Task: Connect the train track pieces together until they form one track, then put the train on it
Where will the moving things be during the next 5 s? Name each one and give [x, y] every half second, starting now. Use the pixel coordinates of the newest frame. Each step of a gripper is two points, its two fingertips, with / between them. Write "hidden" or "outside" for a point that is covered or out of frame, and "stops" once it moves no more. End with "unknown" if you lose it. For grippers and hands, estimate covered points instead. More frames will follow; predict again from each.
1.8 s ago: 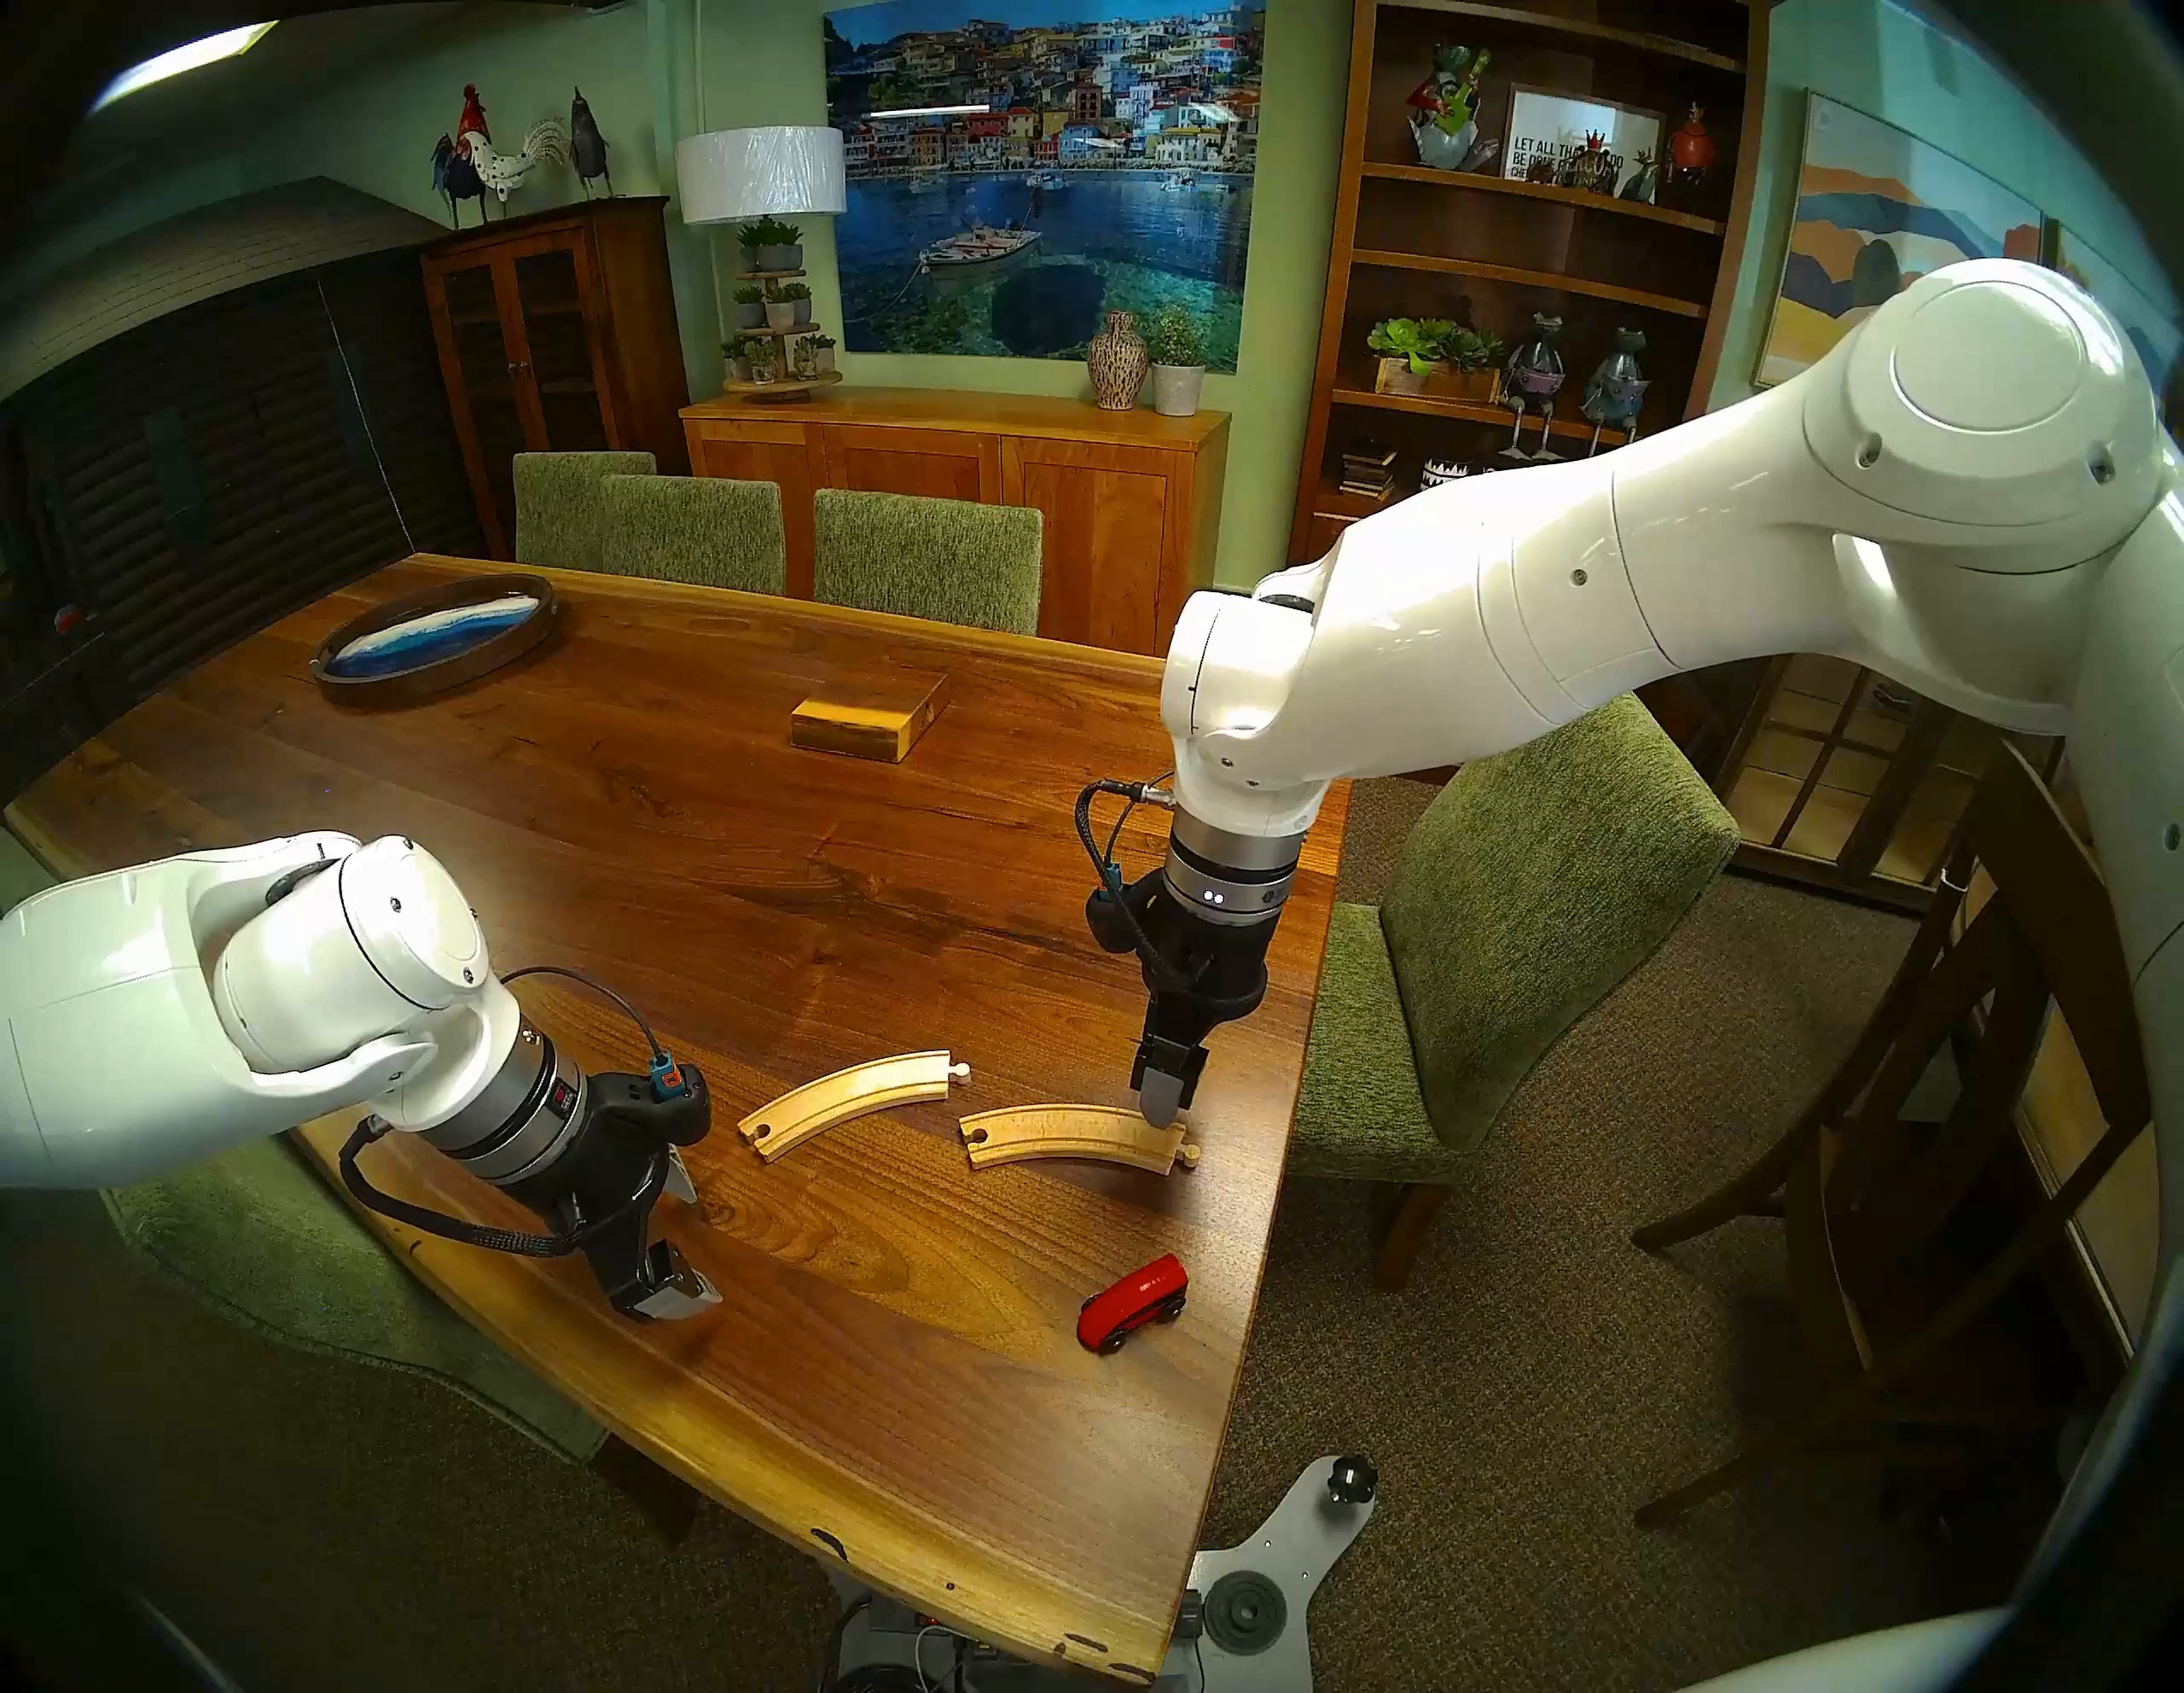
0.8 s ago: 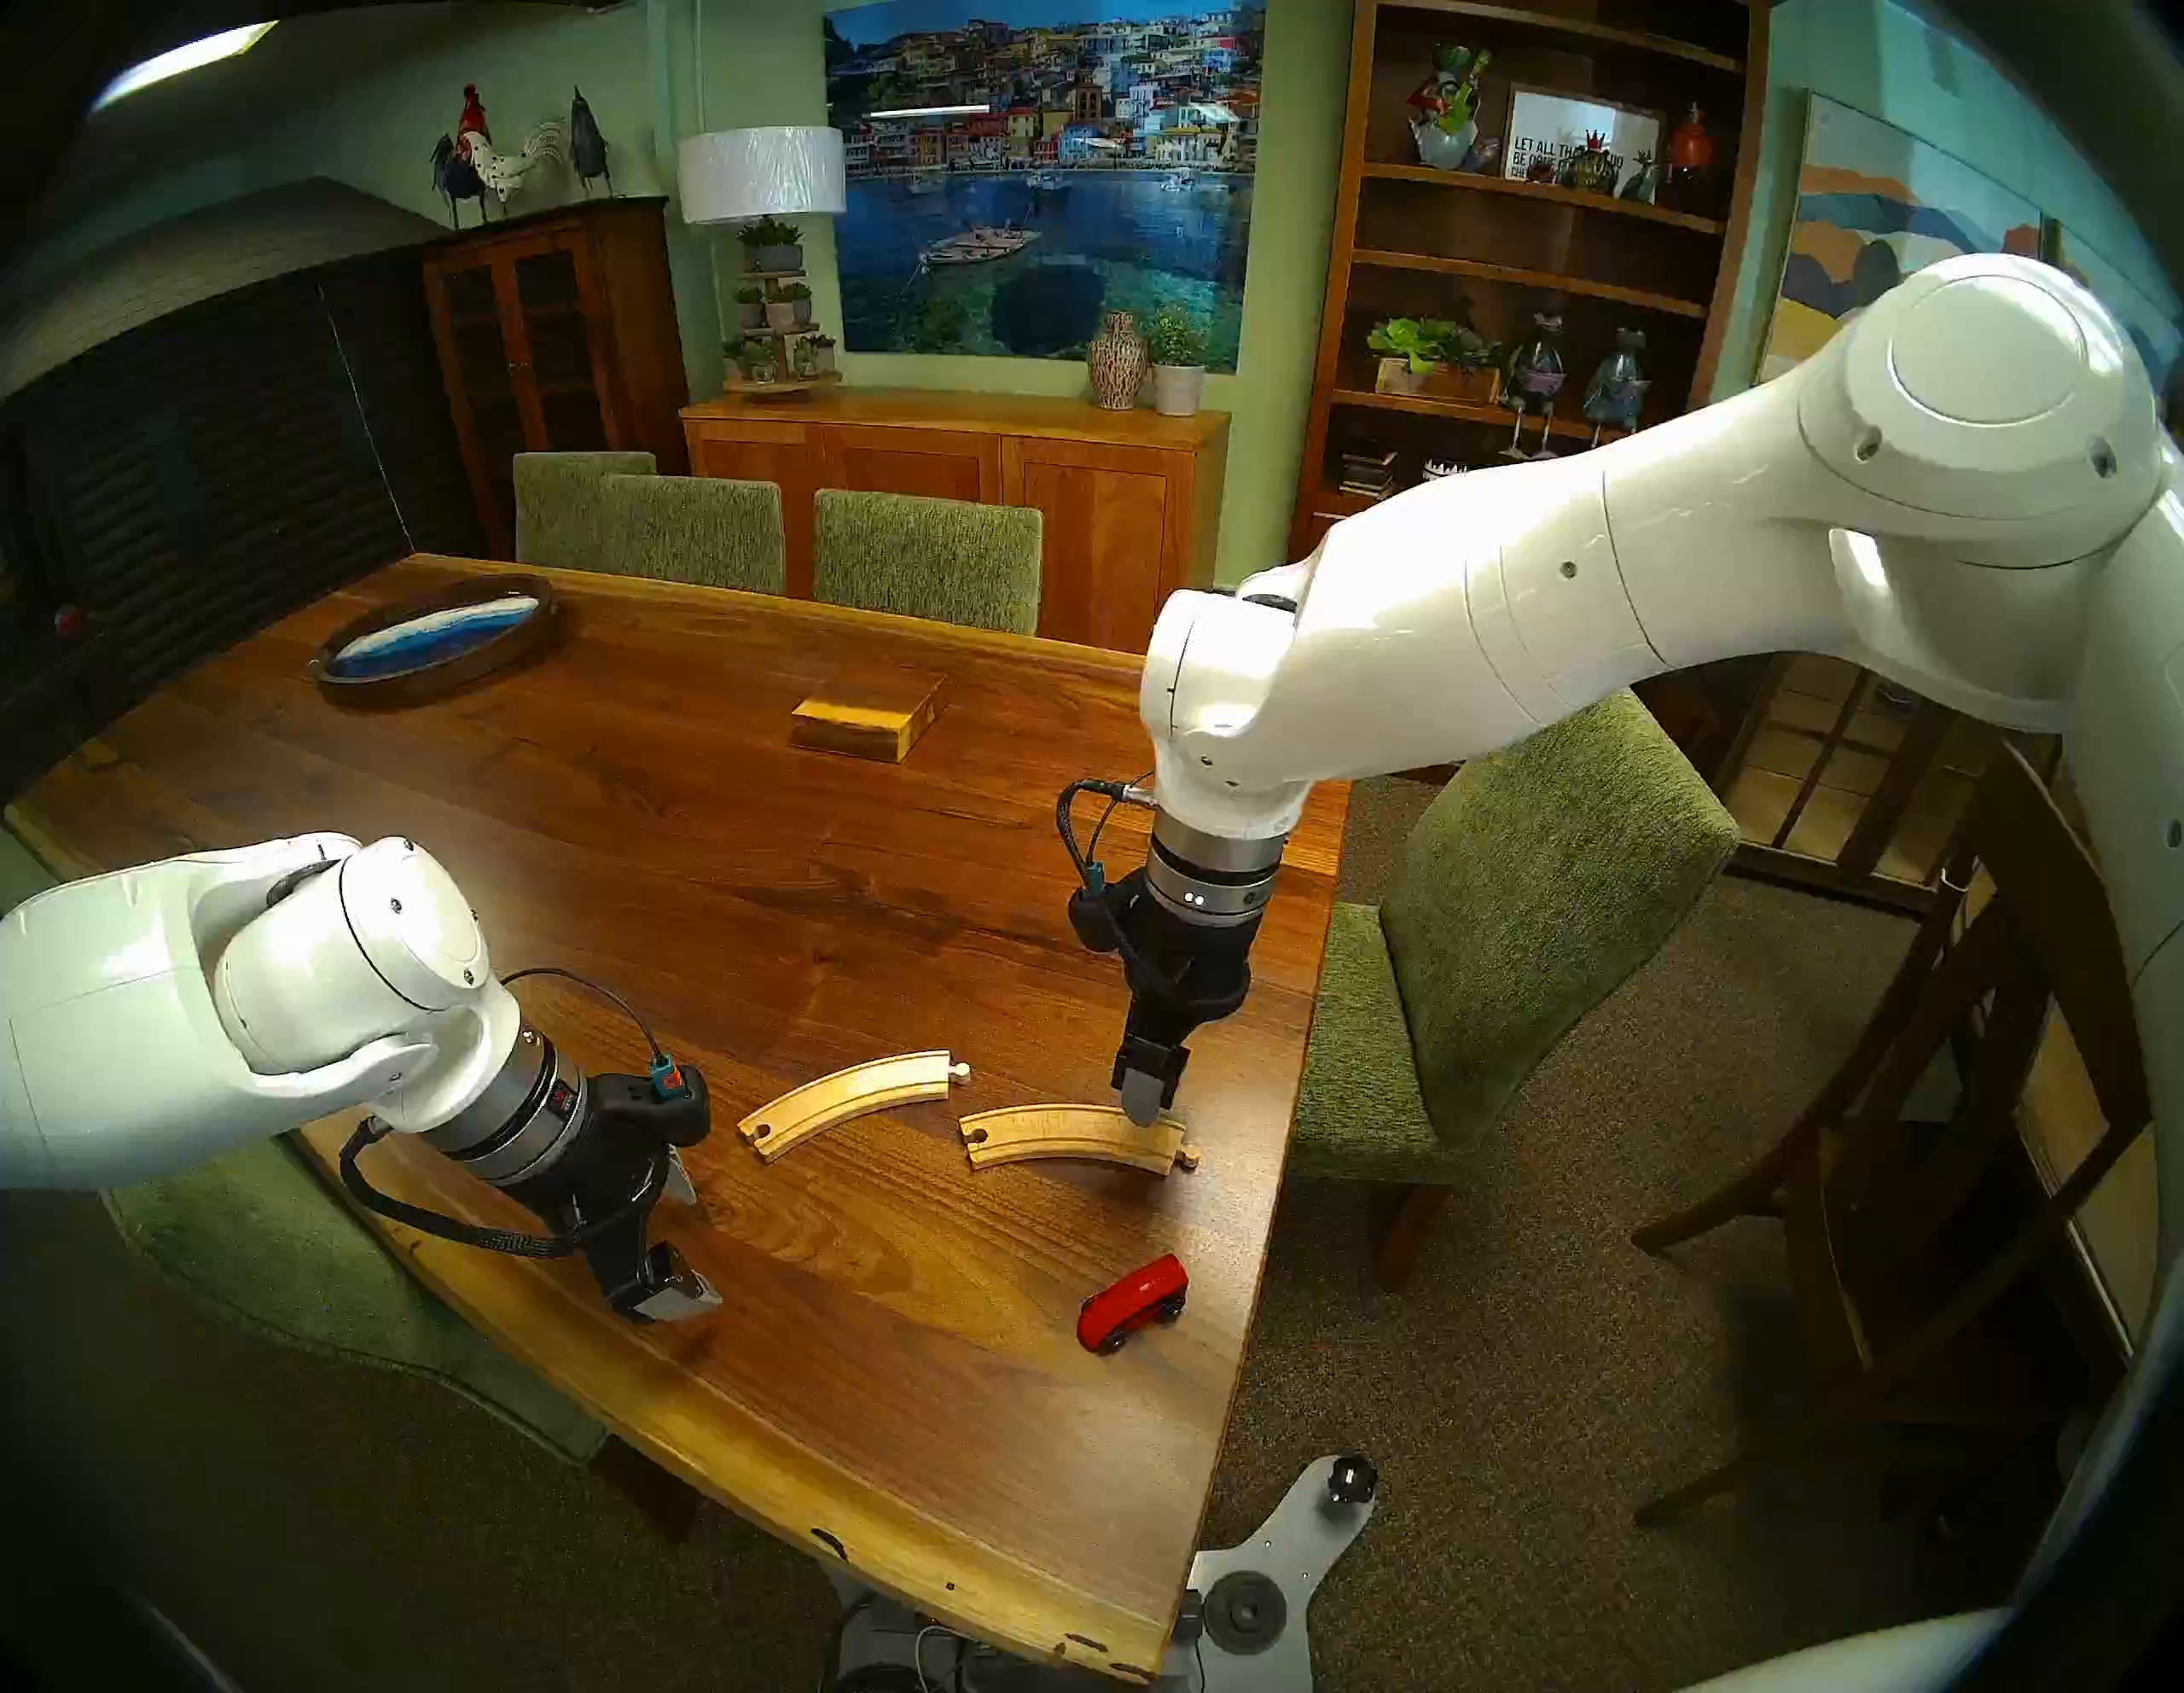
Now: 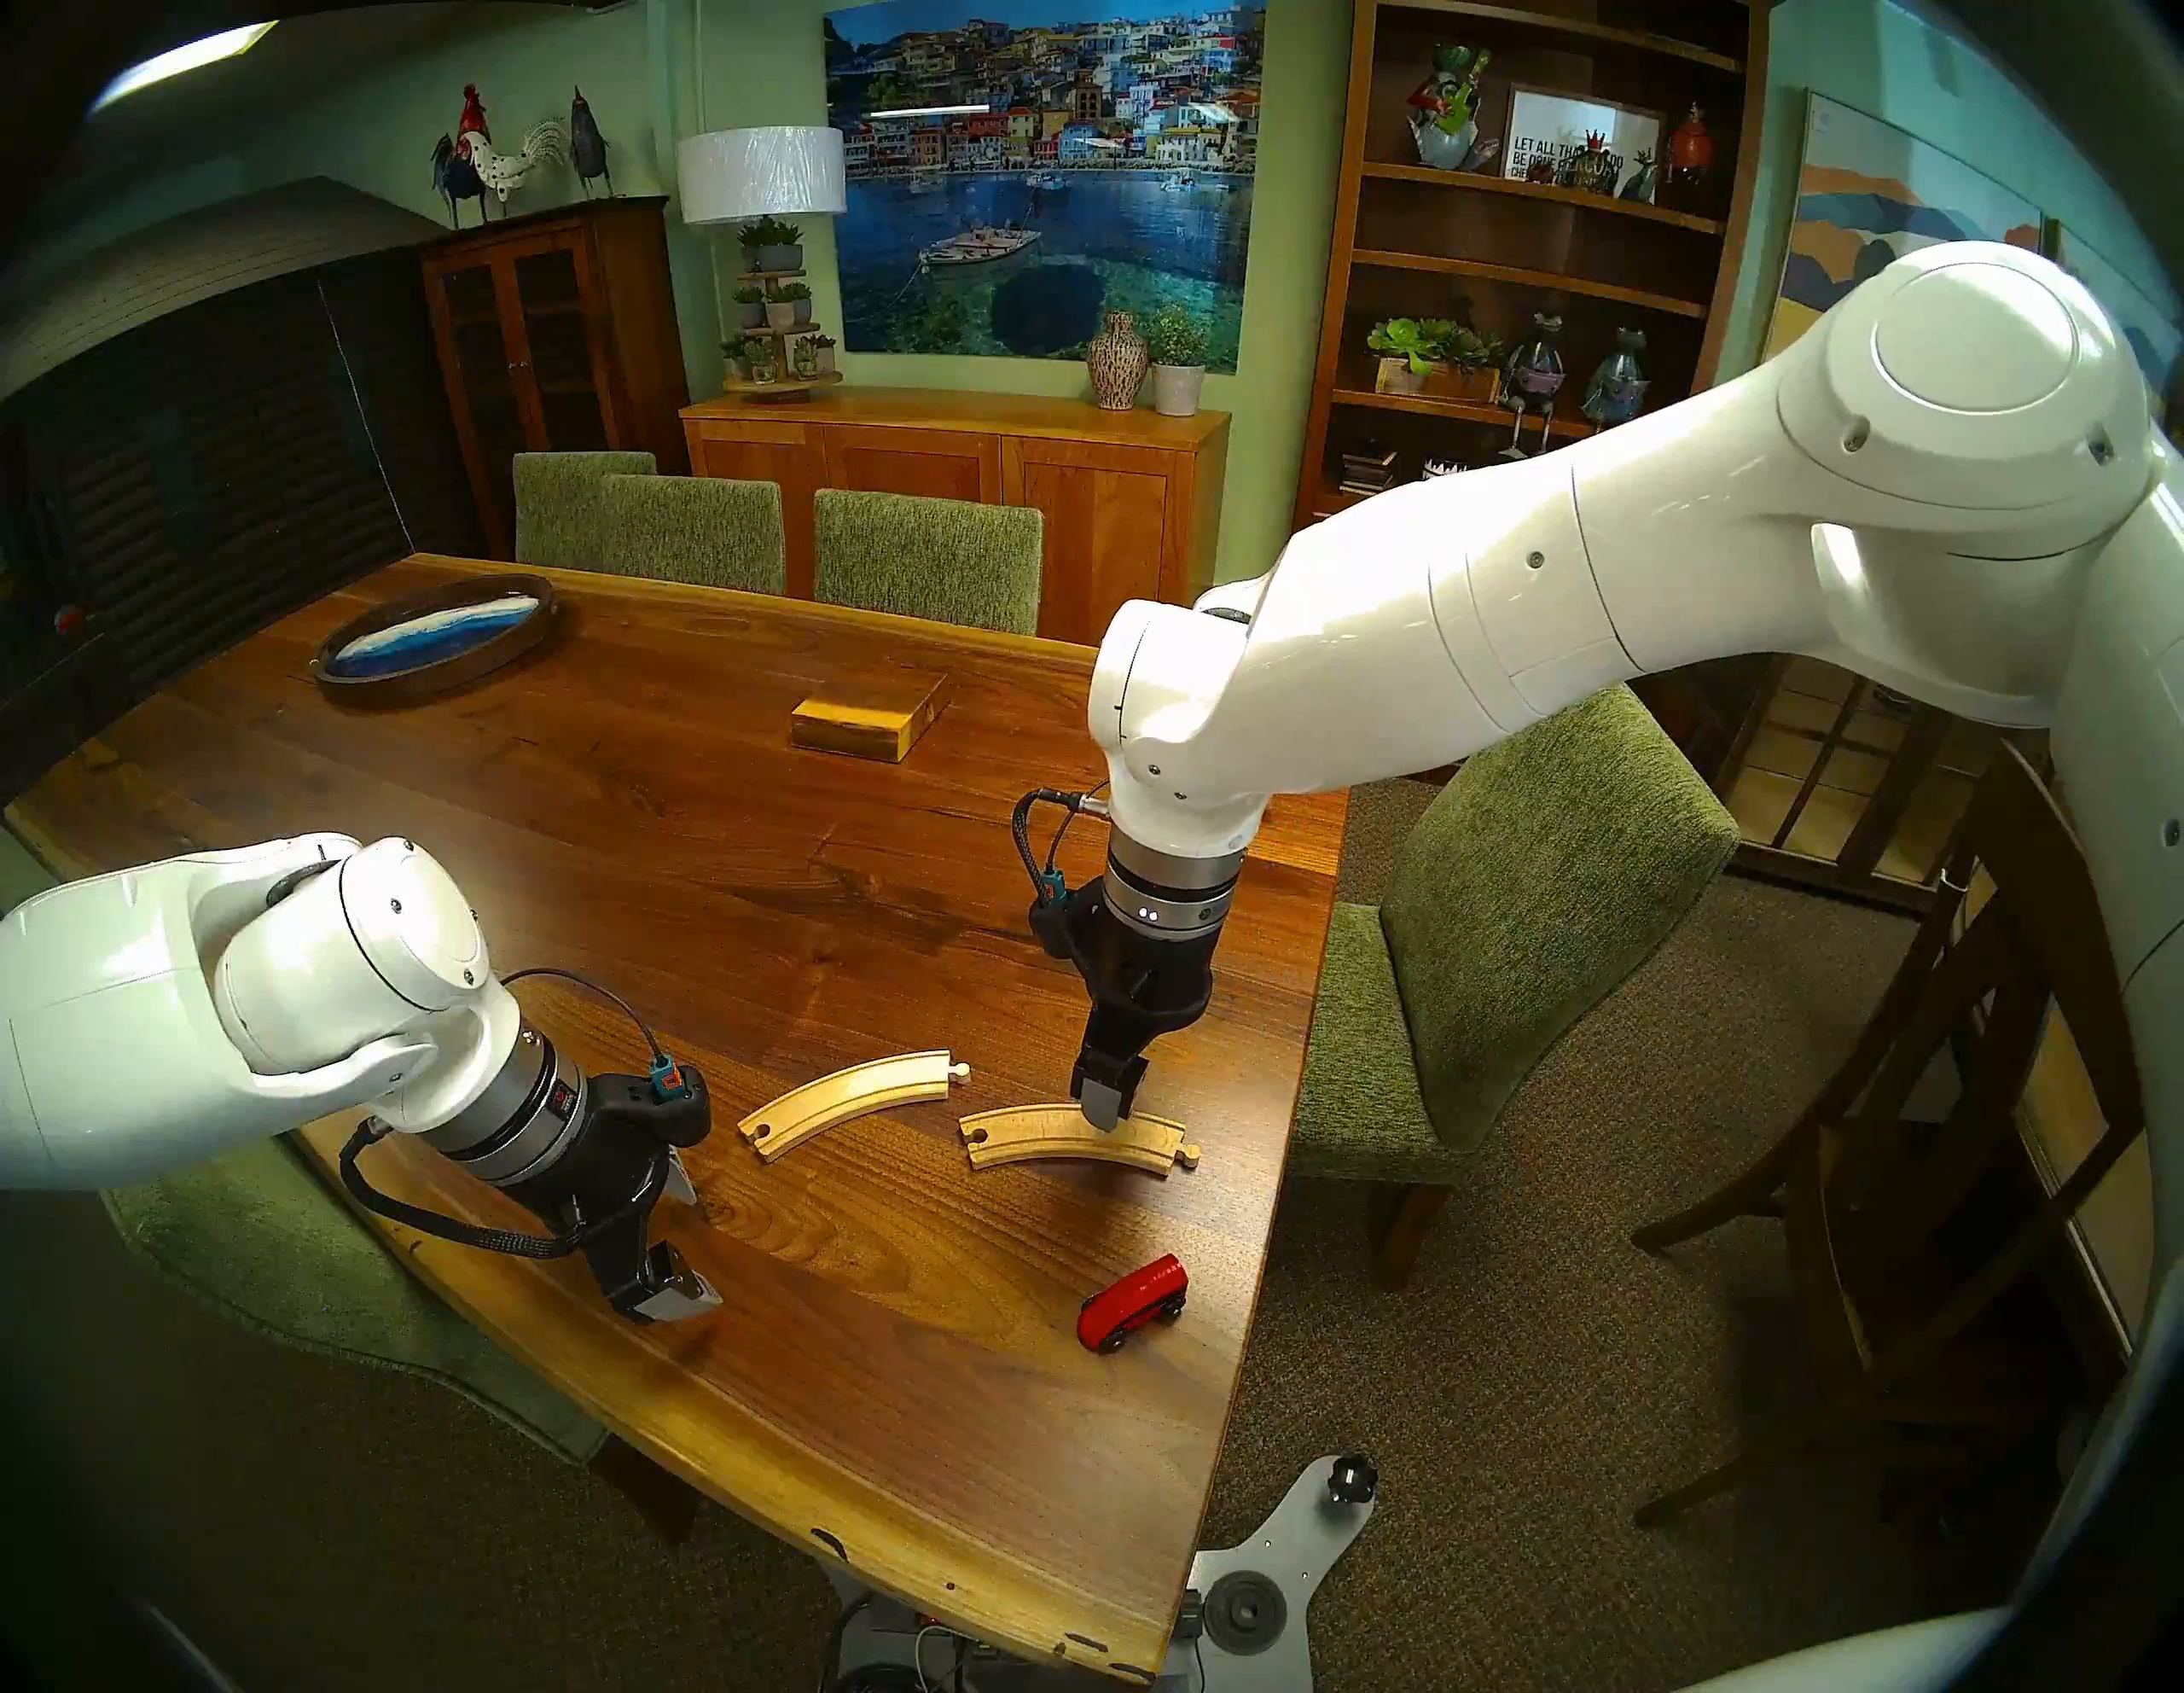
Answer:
curved wooden track piece: [1078, 1137] [1078, 1137] [1078, 1137] [1078, 1137] [1078, 1137] [1082, 1123] [1087, 1111] [1091, 1105] stops
robot's right gripper: [1156, 1011]/[1116, 1090] [1131, 1008]/[1091, 1081] [1111, 1038]/[1076, 1111] [1104, 1059]/[1069, 1130] [1104, 1054]/[1070, 1126] [1108, 1046]/[1073, 1115] [1099, 1062]/[1082, 1095] [1104, 1055]/[1088, 1082] stops

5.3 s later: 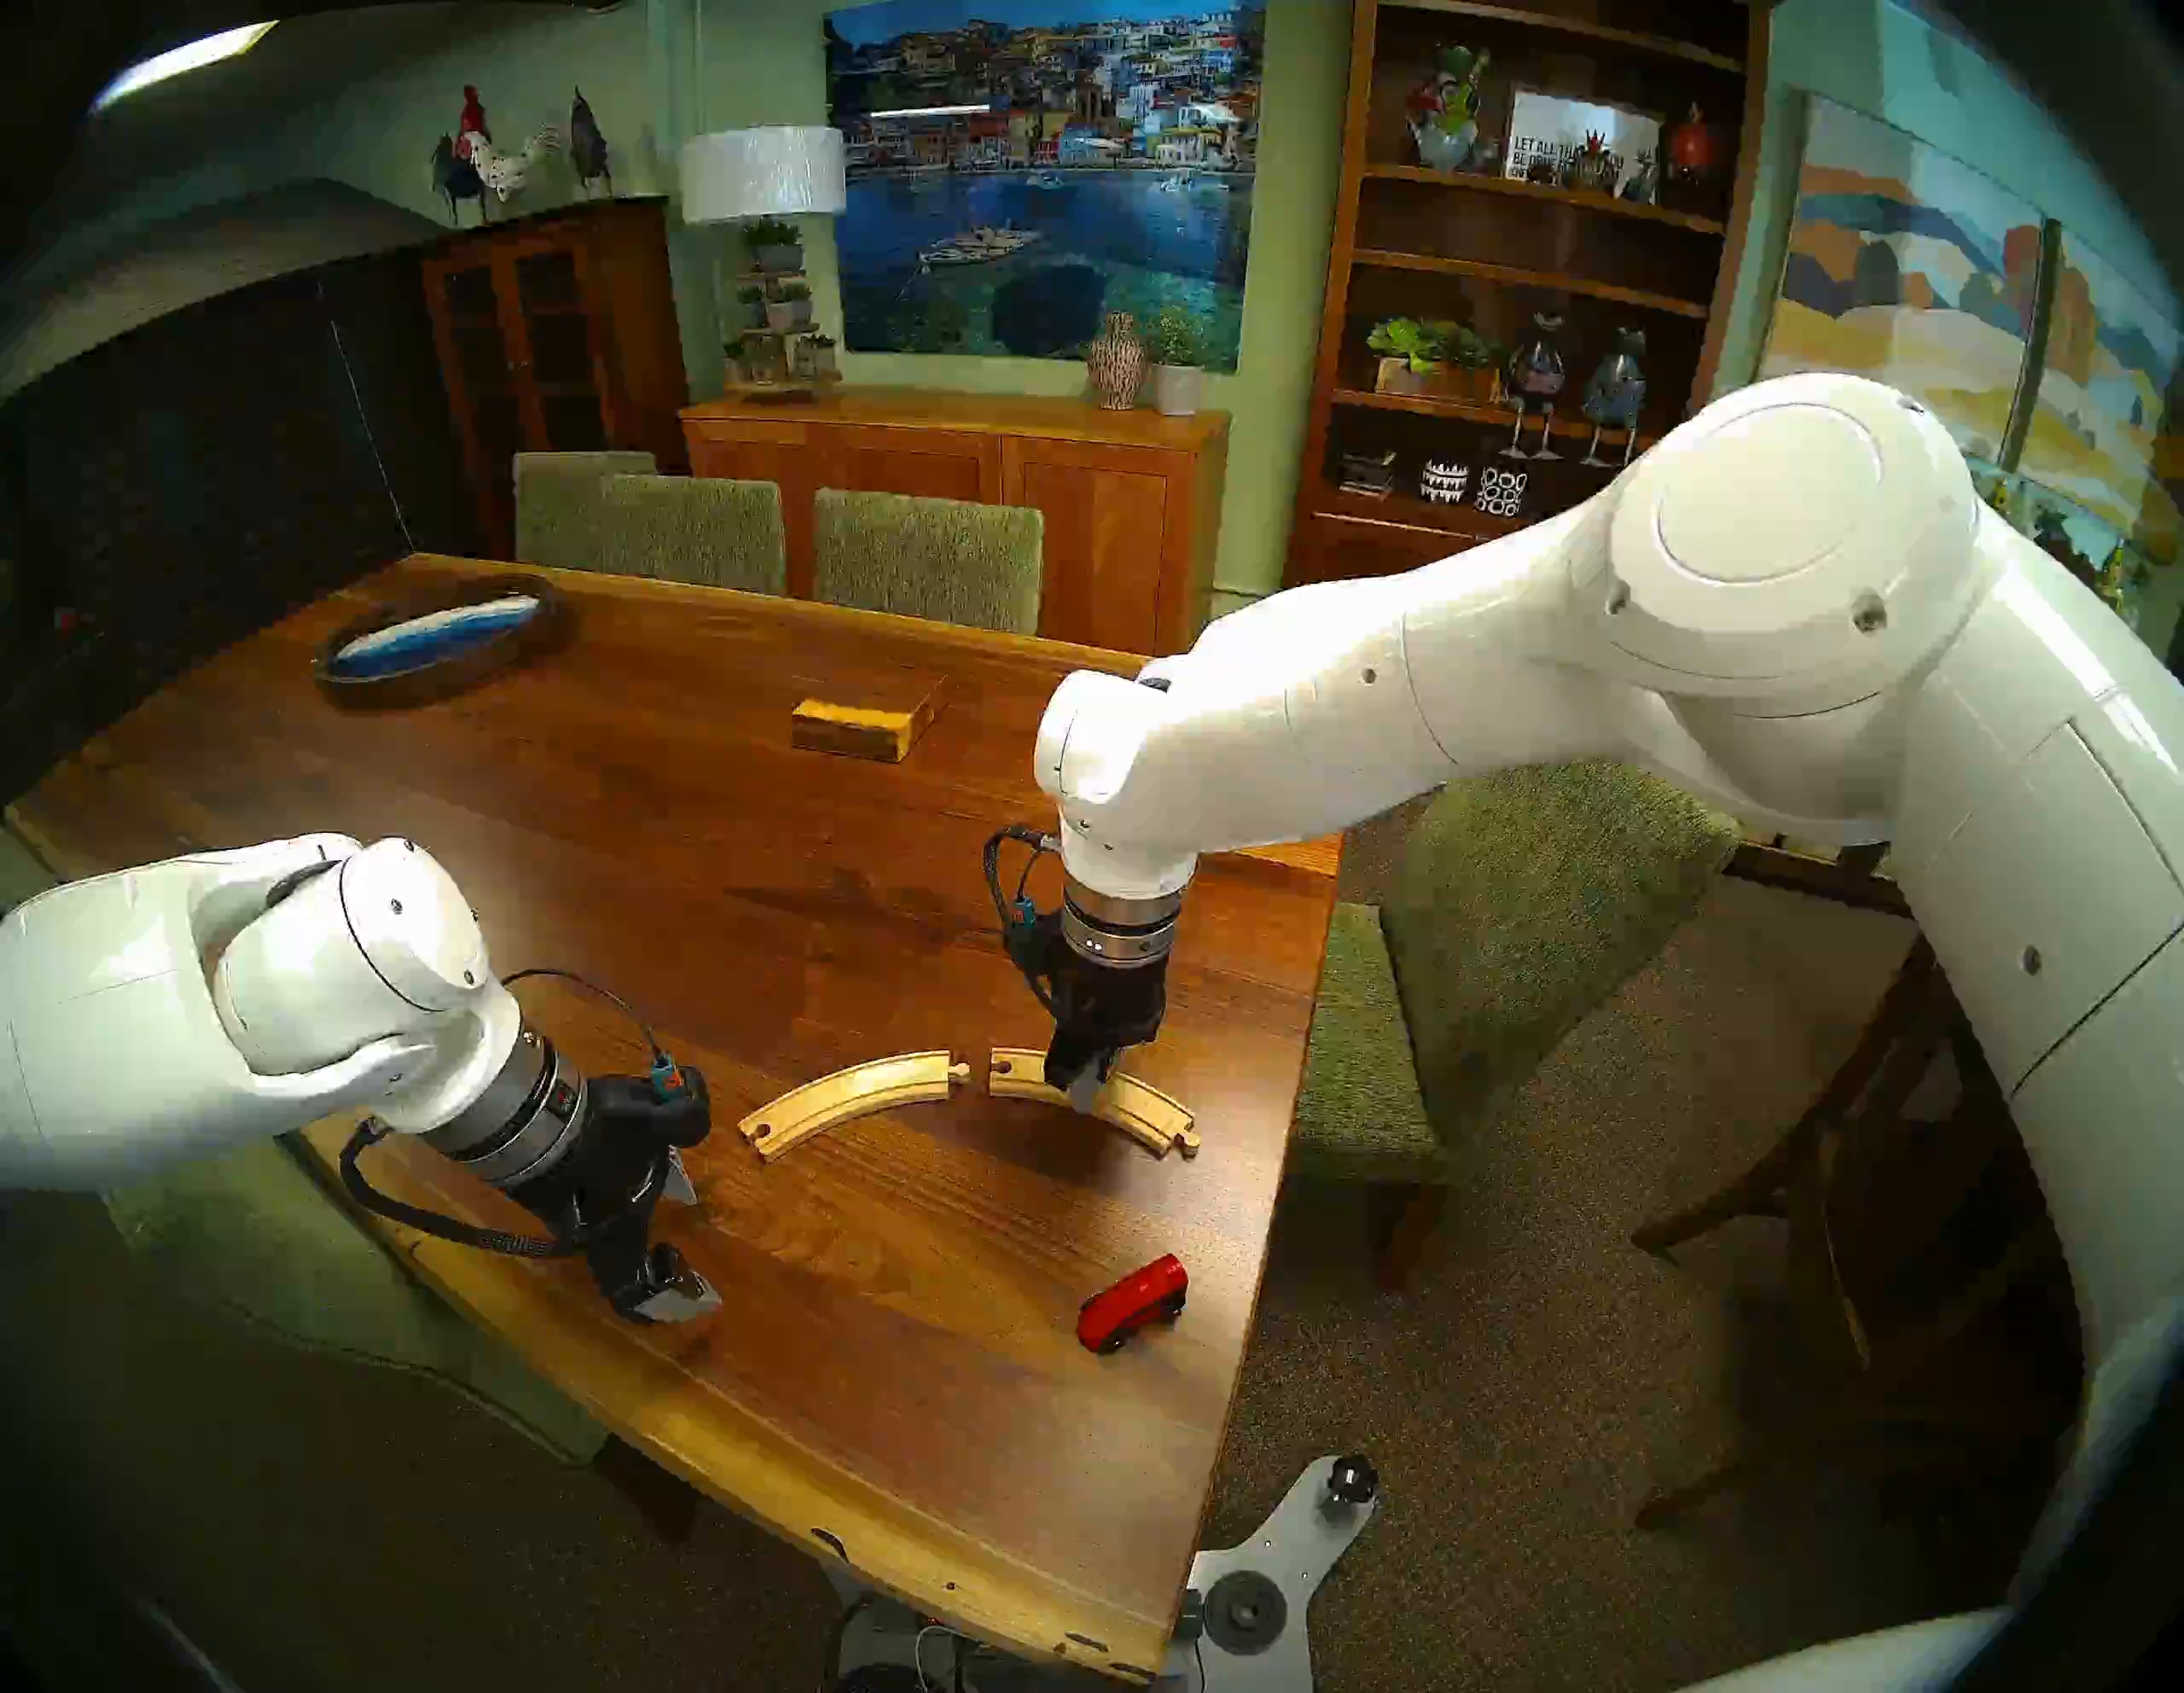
robot's left gripper: [665, 1177]/[685, 1276] [665, 1176]/[685, 1275] [676, 1086]/[701, 1179] [717, 1017]/[744, 1103] [768, 1026]/[791, 1103] [798, 1025]/[815, 1106] [796, 1032]/[814, 1115] [789, 1042]/[809, 1125] stops

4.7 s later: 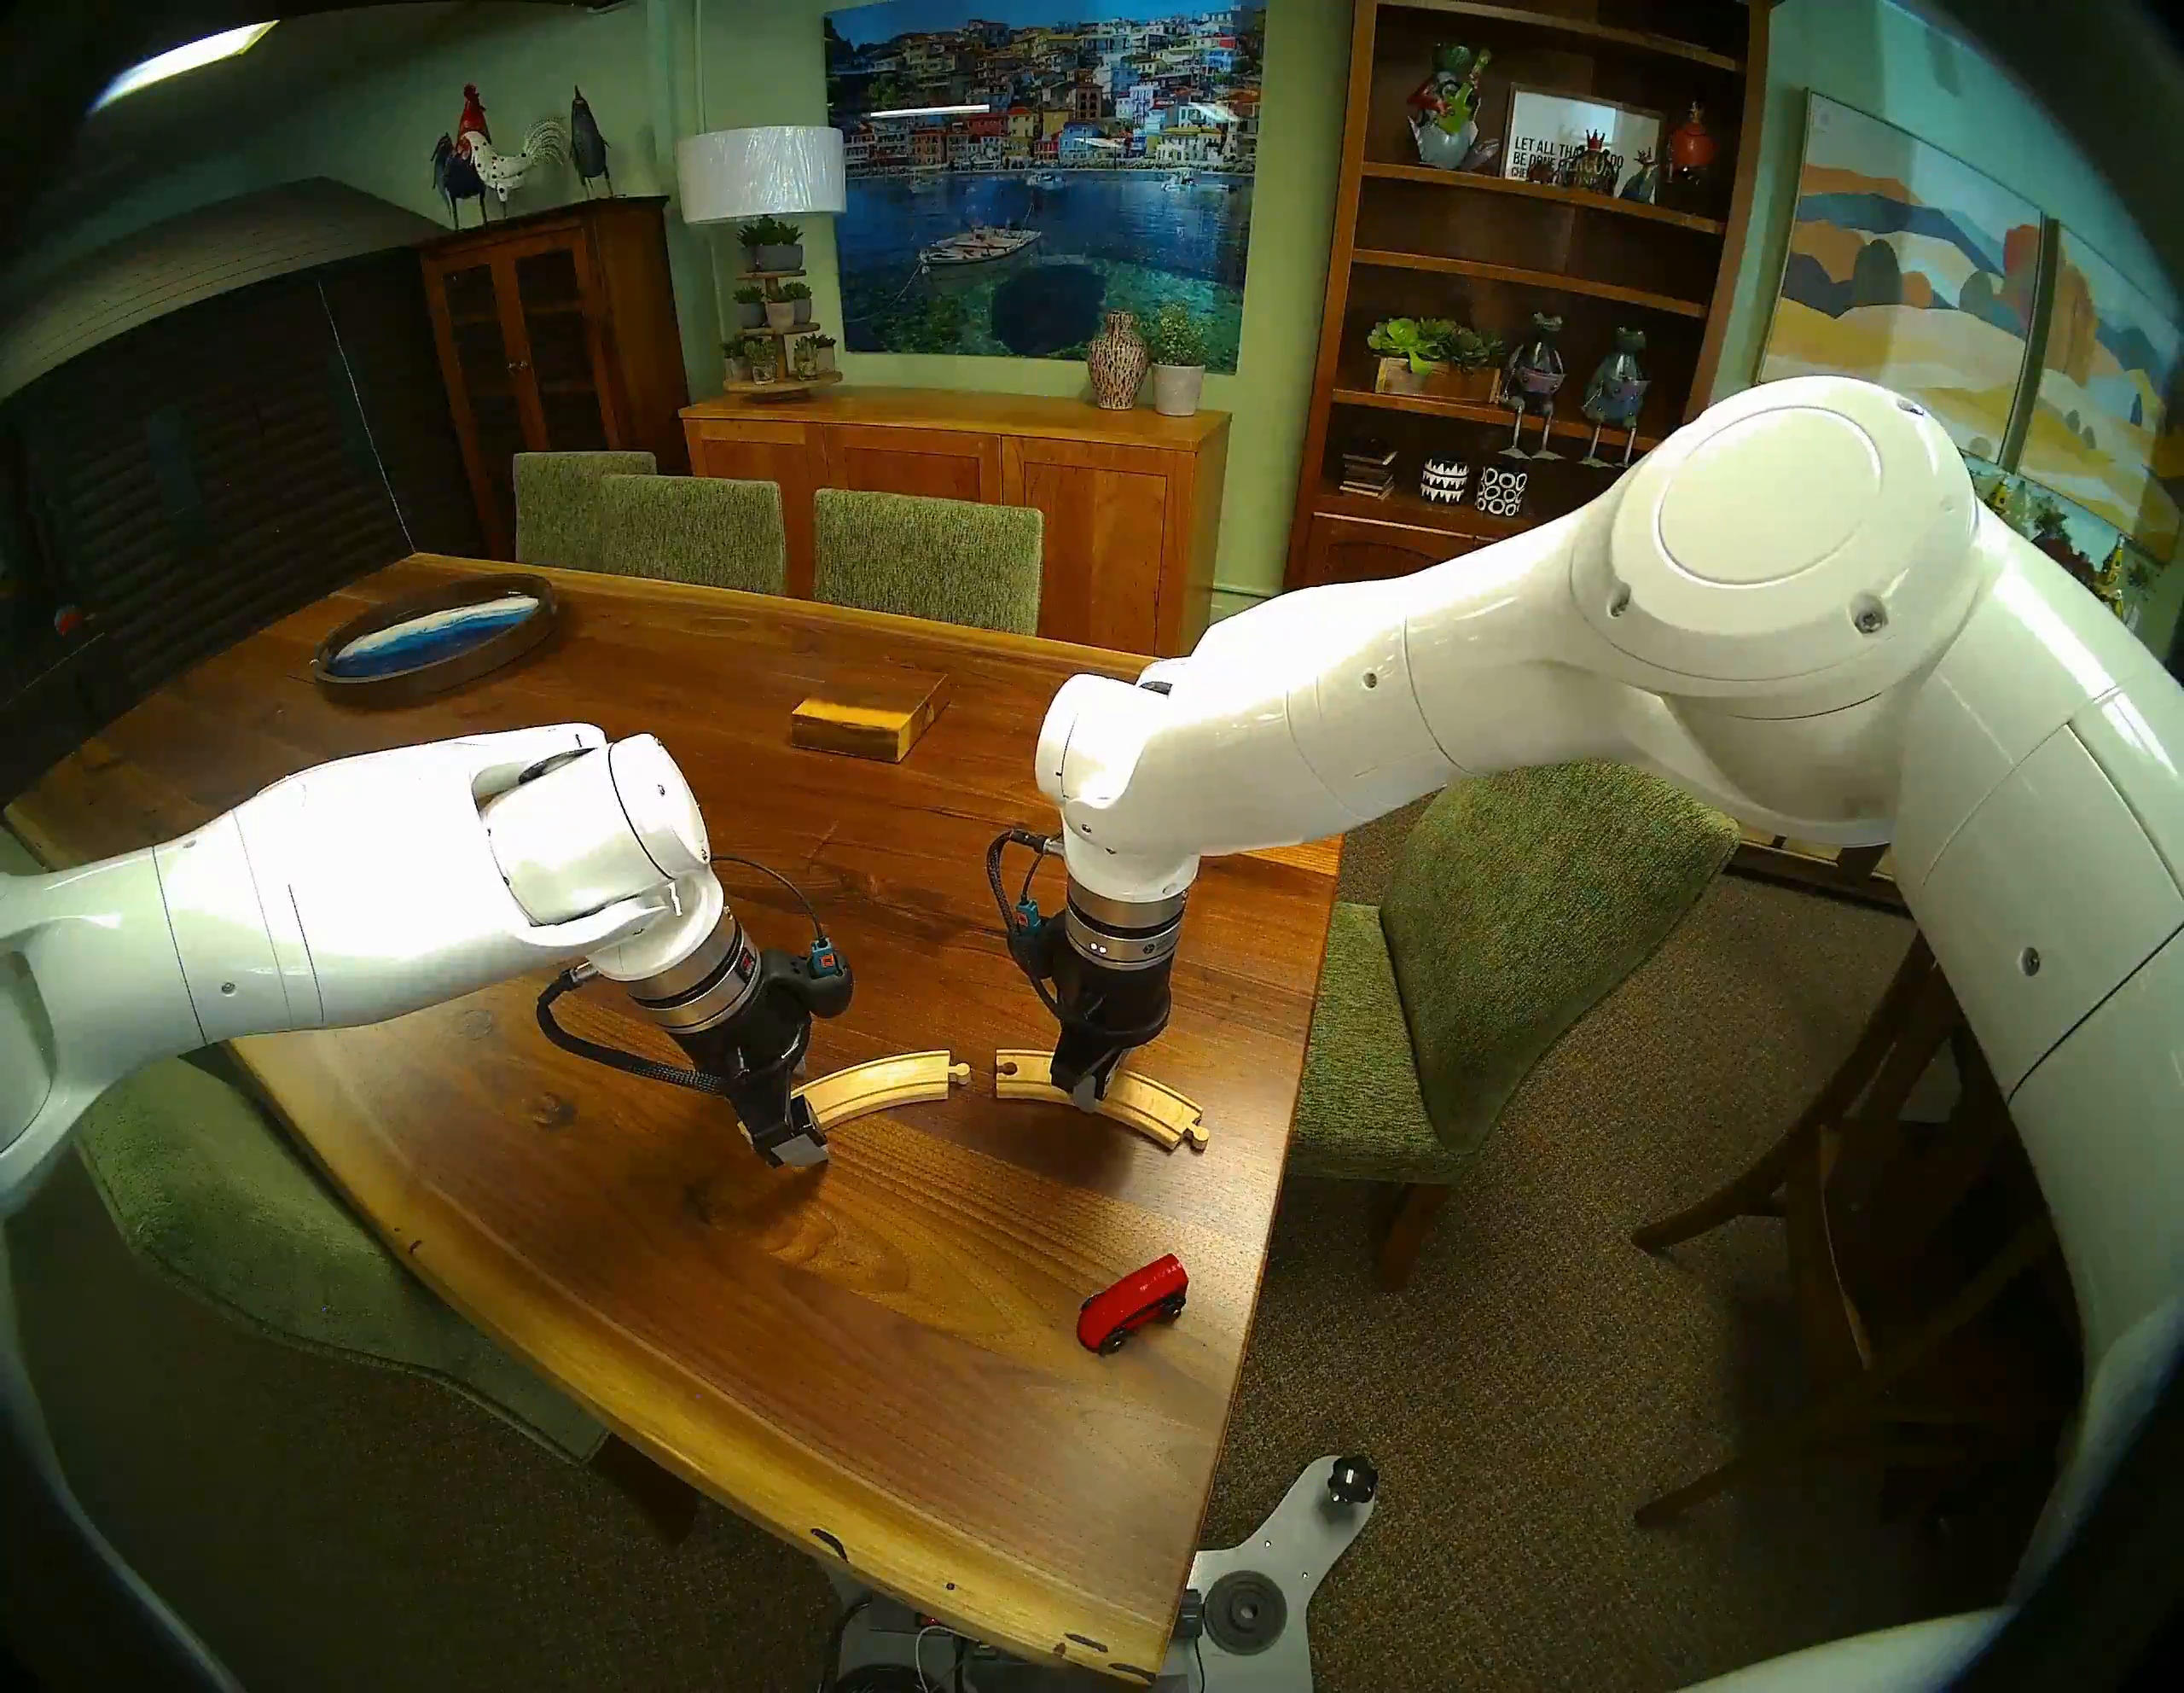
robot's right gripper: [1117, 1044]/[1097, 1075] [1129, 1030]/[1085, 1103] [1143, 1052]/[1098, 1128] [1177, 1047]/[1131, 1123] [1188, 1035]/[1139, 1111] [1197, 1040]/[1146, 1115] [1195, 1044]/[1143, 1119] [1183, 1053]/[1145, 1107] [1173, 1062]/[1152, 1092] stops

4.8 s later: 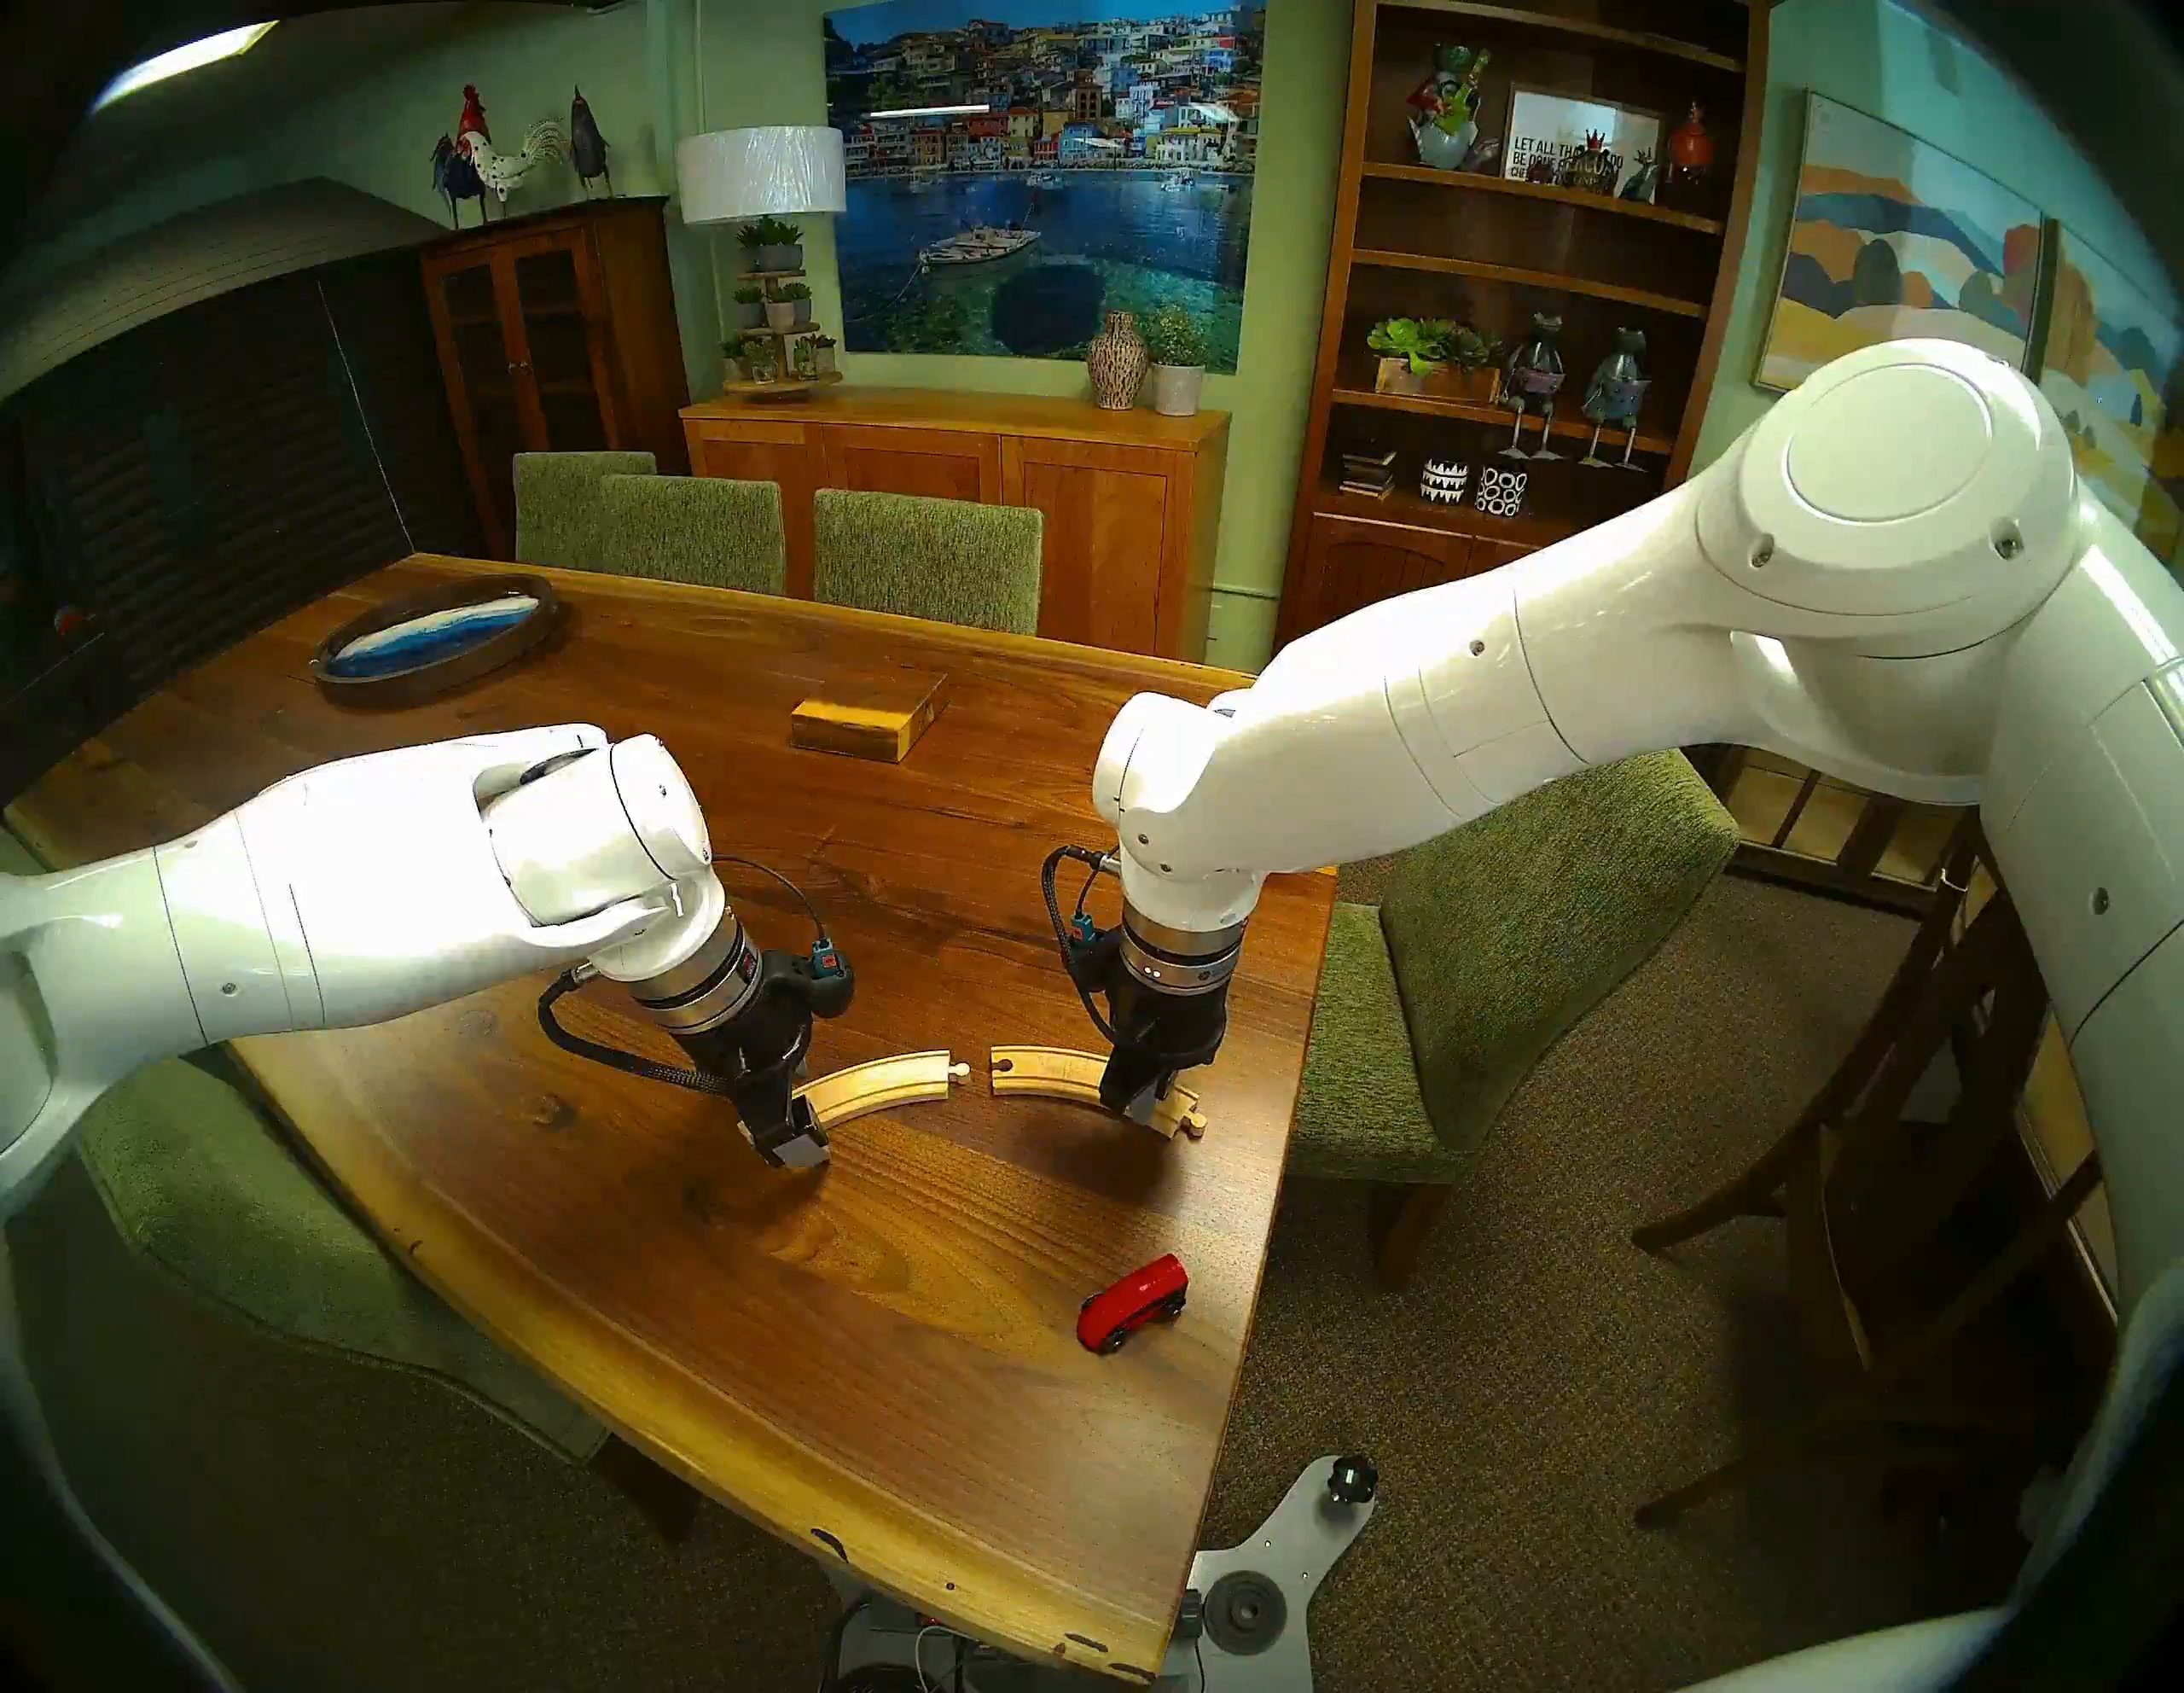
robot's left gripper: [788, 1048]/[808, 1131] [788, 1046]/[808, 1129] [790, 1042]/[813, 1123] [801, 1050]/[813, 1092] [803, 1060]/[809, 1083] [802, 1077]/[807, 1096] [817, 1061]/[823, 1080] [823, 1053]/[829, 1071] [830, 1051]/[836, 1069] stops

